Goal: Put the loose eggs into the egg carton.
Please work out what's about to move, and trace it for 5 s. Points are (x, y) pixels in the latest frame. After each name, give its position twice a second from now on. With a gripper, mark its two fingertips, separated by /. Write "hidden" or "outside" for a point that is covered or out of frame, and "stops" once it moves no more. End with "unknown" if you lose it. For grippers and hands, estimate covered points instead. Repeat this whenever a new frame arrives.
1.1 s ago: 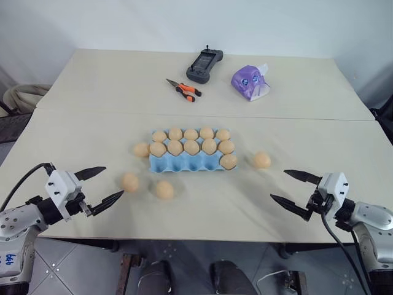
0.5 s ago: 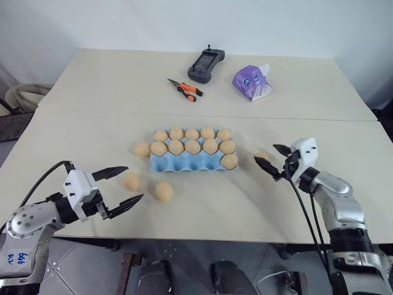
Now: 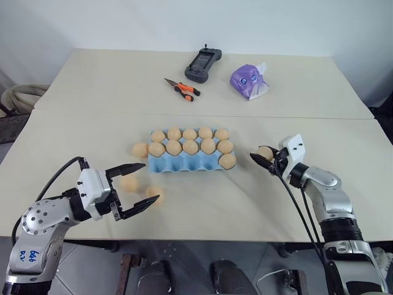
brown egg: (265, 154) (208, 152) (210, 161) (211, 161) (215, 162) (215, 161) (217, 160) (216, 160) (217, 159) stops
brown egg: (155, 195) (153, 197) (154, 195) (158, 194) (160, 193) (161, 192) (171, 183) (195, 154) (198, 160) (201, 160) (201, 161)
brown egg: (129, 183) (131, 182) (129, 183) (130, 183) (135, 181) hidden hidden (146, 179) (142, 178) (135, 178) (132, 179)
brown egg: (141, 150) (142, 149) (140, 150) (141, 150) (147, 149) (147, 149) (148, 148) (147, 148) hidden (149, 148) (149, 149)
left gripper: (146, 165)/(160, 195) (131, 167)/(149, 193) (122, 167)/(141, 191) (115, 169)/(131, 194) (139, 172)/(149, 200) (163, 181)/(168, 207) (171, 175)/(177, 191) (190, 146)/(200, 161) (181, 145)/(191, 171) (115, 168)/(133, 189) (102, 180)/(122, 195)
right gripper: (260, 146)/(250, 154) (201, 143)/(193, 157) (220, 147)/(210, 171) (269, 178)/(262, 208) (271, 174)/(261, 203) (269, 169)/(257, 197) (267, 166)/(254, 194) (265, 166)/(251, 192) (263, 167)/(249, 193) (256, 166)/(245, 194) (250, 167)/(241, 196)

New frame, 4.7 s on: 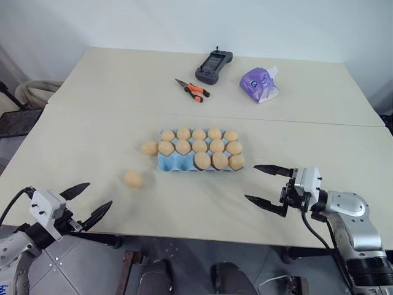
brown egg: (133, 179) (131, 179) (129, 178) (163, 157) (173, 159) (181, 160) stops
left gripper: (90, 183)/(112, 201) (109, 177)/(129, 191) (124, 173)/(141, 181) (158, 152)/(175, 163) (162, 148)/(177, 166) (136, 154)/(153, 173) (99, 161)/(121, 176) (121, 147)/(141, 162) (138, 142)/(152, 153) (140, 141)/(152, 150) (142, 145)/(155, 157)
right gripper: (254, 167)/(244, 195) (247, 167)/(239, 197) (239, 167)/(232, 199) (257, 167)/(246, 195) (257, 166)/(244, 194) (251, 164)/(238, 194) (248, 163)/(238, 196) (260, 169)/(249, 199) (256, 176)/(242, 202) (252, 176)/(237, 200) (251, 175)/(238, 199)

